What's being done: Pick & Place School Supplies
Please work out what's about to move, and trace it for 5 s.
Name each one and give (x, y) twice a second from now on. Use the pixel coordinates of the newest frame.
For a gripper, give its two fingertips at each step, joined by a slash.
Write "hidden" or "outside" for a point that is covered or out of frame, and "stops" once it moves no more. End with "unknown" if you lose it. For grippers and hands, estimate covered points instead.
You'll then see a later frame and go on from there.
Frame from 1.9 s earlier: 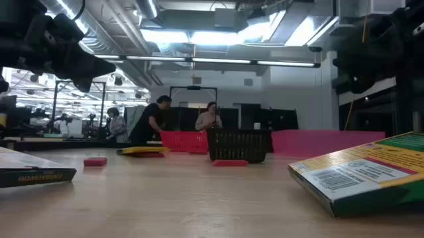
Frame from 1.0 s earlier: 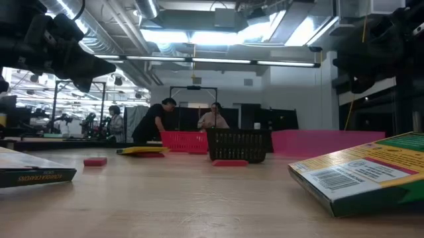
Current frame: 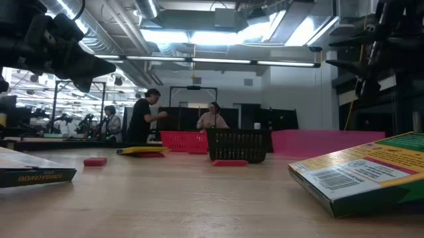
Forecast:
yellow and green crayon box: (372, 172) (372, 172) (372, 172) (372, 172) (372, 172) (372, 172) (372, 172) (372, 172) (372, 172) (371, 171) (339, 137)
robot's left gripper: (116, 71)/(116, 71) (117, 70)/(117, 70) (118, 31)/(118, 30) outside (111, 9)/(111, 9) outside outside outside outside stops
robot's right gripper: (329, 46)/(326, 62) (335, 27)/(330, 44) (331, 25)/(327, 41) outside outside outside outside (382, 25)/(387, 56) (379, 92)/(384, 125) outside outside

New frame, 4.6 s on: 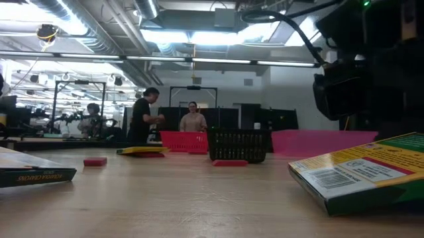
yellow and green crayon box: (371, 171) (331, 129) (291, 87) (246, 57) (187, 76) (190, 90) (193, 104) (205, 116) (209, 120) (208, 123) (202, 131)
robot's left gripper: outside outside outside outside (121, 7)/outside (107, 38)/(117, 30) (126, 31)/(135, 18) (128, 24)/(135, 9) stops
robot's right gripper: outside outside outside (268, 18)/(268, 19) (209, 52)/(209, 52) (211, 66)/(211, 66) (202, 86)/(202, 86) (210, 97)/(210, 97) (218, 101)/(218, 101) (216, 110)/(216, 110) (209, 101)/(210, 104)

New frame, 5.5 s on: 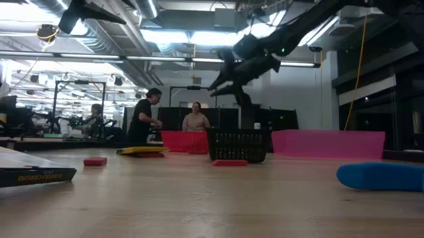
yellow and green crayon box: (142, 151) (142, 151) (142, 151) (142, 151) (142, 151) (141, 151) (134, 150) stops
robot's left gripper: (128, 24)/(135, 10) (93, 77)/(101, 69) (126, 107)/(129, 109) (149, 134)/(154, 140) (153, 142)/(156, 145) (152, 147)/(155, 151) (139, 149)/(140, 150) (168, 94)/(168, 94) (124, 93)/(125, 93) (115, 131)/(124, 124) (114, 141)/(127, 130)
robot's right gripper: (207, 88)/(210, 93) (212, 43)/(214, 50) (220, 27)/(222, 34) (233, 9)/(234, 16) outside/(239, 4) outside outside outside outside outside outside

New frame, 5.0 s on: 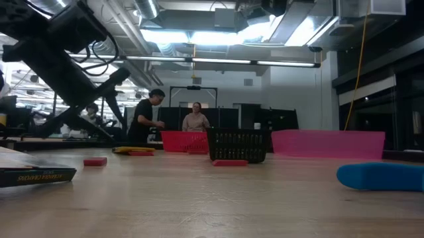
yellow and green crayon box: (133, 150) (133, 150) (133, 150) (133, 150) (135, 150) (136, 147) (143, 140) (146, 138) (148, 136) (152, 133) (155, 130)
robot's left gripper: (114, 141)/(127, 130) (120, 154)/(133, 143) (121, 154)/(134, 144) (122, 154)/(133, 146) (124, 153)/(131, 147) (128, 150)/(128, 150) (143, 133)/(143, 133) (149, 123)/(149, 123) (151, 121)/(151, 121) (158, 110)/(158, 110) (159, 108)/(159, 108)
robot's right gripper: outside outside outside outside outside outside outside outside (230, 27)/(230, 31) (186, 77)/(188, 76) (175, 100)/(176, 96)

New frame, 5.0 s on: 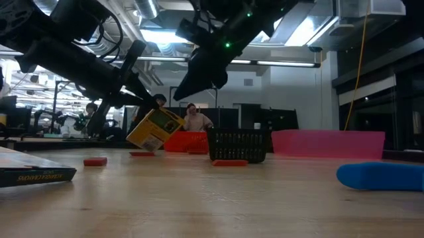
yellow and green crayon box: (155, 130) (157, 129) (158, 129) (157, 128) (151, 126) (151, 115) (167, 86) (189, 82) (184, 97) (187, 116) (190, 122)
robot's left gripper: (159, 108)/(159, 108) (160, 108)/(160, 108) (163, 106)/(163, 106) (163, 105)/(163, 105) (163, 105)/(163, 105) (172, 70)/(173, 64) (144, 22)/(144, 13) (130, 14)/(130, 8) (128, 11)/(129, 4) stops
robot's right gripper: (175, 100)/(176, 96) (173, 101)/(175, 97) (172, 108)/(174, 103) (173, 108)/(175, 105) (174, 116)/(174, 116) (173, 103)/(174, 103) (190, 79)/(190, 79) (197, 61)/(197, 61) (193, 83)/(193, 83) (193, 100)/(193, 100) (201, 110)/(201, 110)

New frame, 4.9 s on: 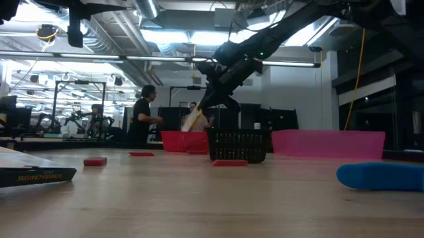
yellow and green crayon box: (20, 168) (20, 168) (20, 168) (20, 168) (20, 168) (20, 168) (20, 168) (19, 168) (19, 168) (19, 168) (49, 154)
robot's left gripper: (128, 8)/(128, 1) (128, 8)/(128, 1) (124, 5)/outside (76, 42)/(76, 35) outside outside outside outside outside outside outside
robot's right gripper: (199, 109)/(199, 109) (203, 112)/(206, 115) (195, 65)/(197, 72) (209, 31)/(210, 39) (247, 13)/(245, 23) (285, 12)/(283, 22) (295, 2)/(292, 12) (299, 3)/(296, 14) (300, 2)/(297, 13) (301, 1)/(299, 12) (304, 1)/(302, 12)

